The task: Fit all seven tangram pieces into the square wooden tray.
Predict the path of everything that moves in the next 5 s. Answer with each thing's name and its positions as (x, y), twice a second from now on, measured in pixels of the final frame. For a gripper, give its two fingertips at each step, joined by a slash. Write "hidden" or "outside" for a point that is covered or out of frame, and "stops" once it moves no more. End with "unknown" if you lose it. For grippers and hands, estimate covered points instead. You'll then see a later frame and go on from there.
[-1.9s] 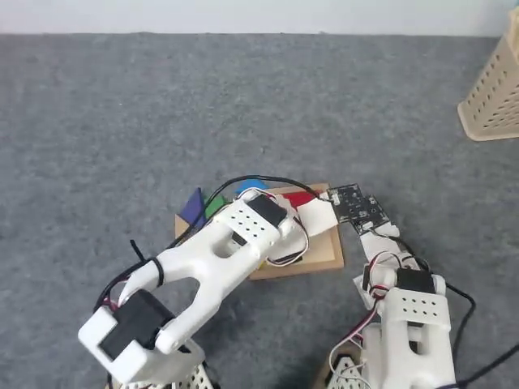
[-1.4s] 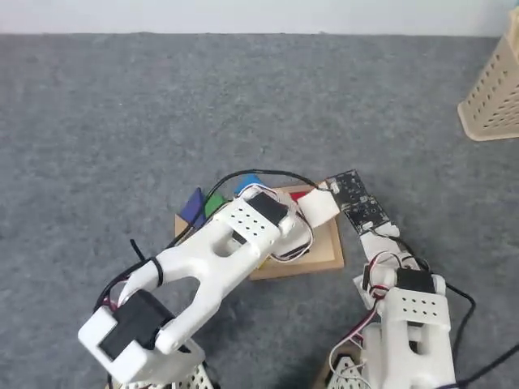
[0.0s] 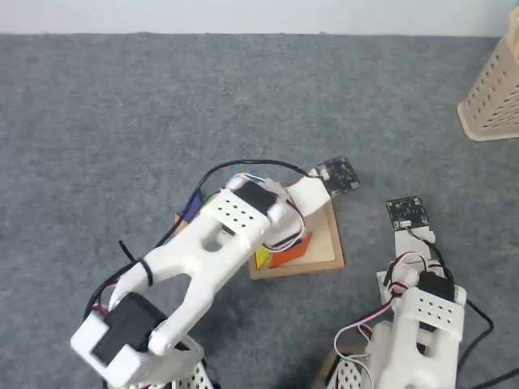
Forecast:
square wooden tray: (290, 230) (290, 230) (290, 230) (290, 230) (289, 230) (286, 229) (280, 230) (273, 230) stops
large red triangle: (289, 204) (289, 204) (289, 204) (289, 204) (288, 204) (286, 203) (282, 204) (278, 205) stops
large yellow triangle: (265, 232) (265, 232) (265, 232) (265, 232) hidden hidden hidden (251, 225) hidden (246, 223) (246, 223)
orange parallelogram: (290, 251) (290, 251) (289, 251) (289, 251) (286, 252) (281, 252) (268, 253) (259, 253) stops
left gripper: (268, 229)/(278, 241) (274, 232)/(284, 243) (277, 233)/(287, 245) (273, 229)/(282, 241) (277, 233)/(286, 244) (284, 238)/(293, 248) (278, 242)/(284, 253) (265, 238)/(269, 250) (218, 220)/(228, 232) (170, 212)/(188, 222) (173, 221)/(192, 232)

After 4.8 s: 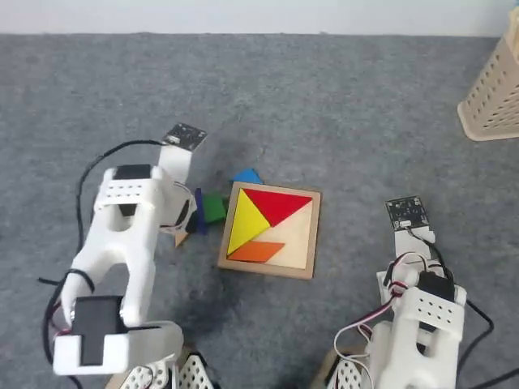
small tan triangle: (182, 231) (182, 232) hidden (168, 232) hidden hidden hidden hidden hidden hidden hidden
left gripper: (172, 218)/(191, 229) (174, 224)/(194, 237) (175, 227)/(193, 237) (160, 224)/(174, 233) (203, 224)/(214, 236) (247, 224)/(253, 239) (264, 224)/(268, 240) (264, 224)/(268, 240) (264, 224)/(268, 241) (265, 225)/(271, 240) (266, 226)/(274, 240)

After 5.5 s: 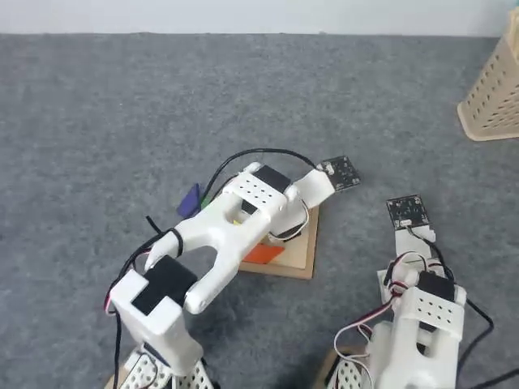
left gripper: (268, 226)/(277, 240) (266, 227)/(274, 242) (265, 229)/(271, 244) (265, 228)/(272, 243) (265, 224)/(273, 239) (262, 222)/(273, 236) (252, 219)/(264, 231) (231, 212)/(245, 222) (210, 205)/(226, 213) (187, 199)/(205, 203) (187, 194)/(208, 197)

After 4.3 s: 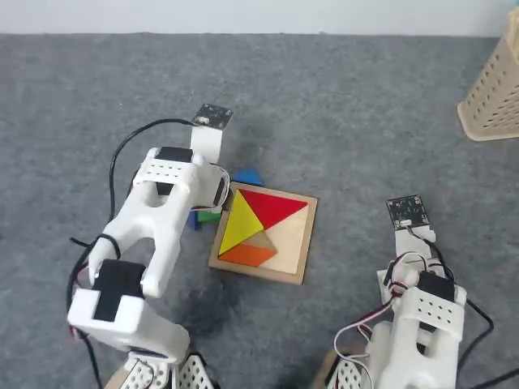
dark purple triangle: (186, 209) (184, 209) (184, 209) (176, 212) hidden hidden hidden hidden hidden hidden (170, 214)
left gripper: (197, 201)/(215, 207) (187, 196)/(207, 200) (191, 199)/(211, 202) (187, 206)/(207, 208) (188, 207)/(208, 210) (197, 206)/(217, 210) (202, 201)/(225, 209) (196, 204)/(221, 216) (191, 206)/(217, 220) stops

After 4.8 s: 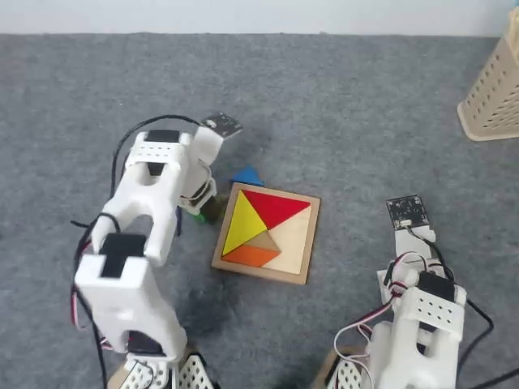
green square: (204, 211) (205, 211) (211, 208) (217, 211) hidden hidden hidden hidden hidden hidden (288, 232)
left gripper: (188, 204)/(212, 220) (192, 203)/(214, 218) (201, 203)/(221, 216) (205, 207)/(225, 220) (229, 210)/(249, 225) (274, 226)/(292, 242) (281, 232)/(299, 248) (279, 232)/(296, 248) (271, 225)/(290, 241) (267, 215)/(287, 230) (269, 203)/(288, 216)

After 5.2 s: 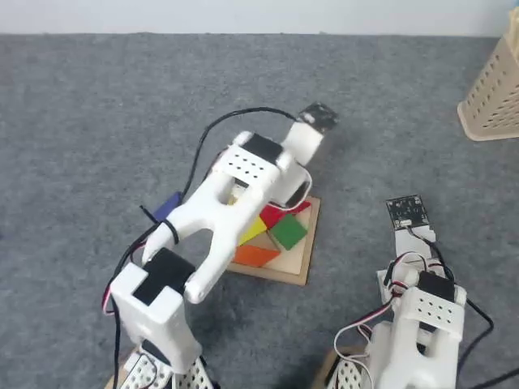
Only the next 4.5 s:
left gripper: (269, 198)/(289, 211) (280, 214)/(296, 227) (278, 221)/(294, 234) (273, 227)/(288, 240) (257, 216)/(273, 229) (208, 212)/(227, 220) (151, 211)/(174, 214) (149, 210)/(173, 213) (155, 207)/(181, 212) (162, 205)/(189, 210)

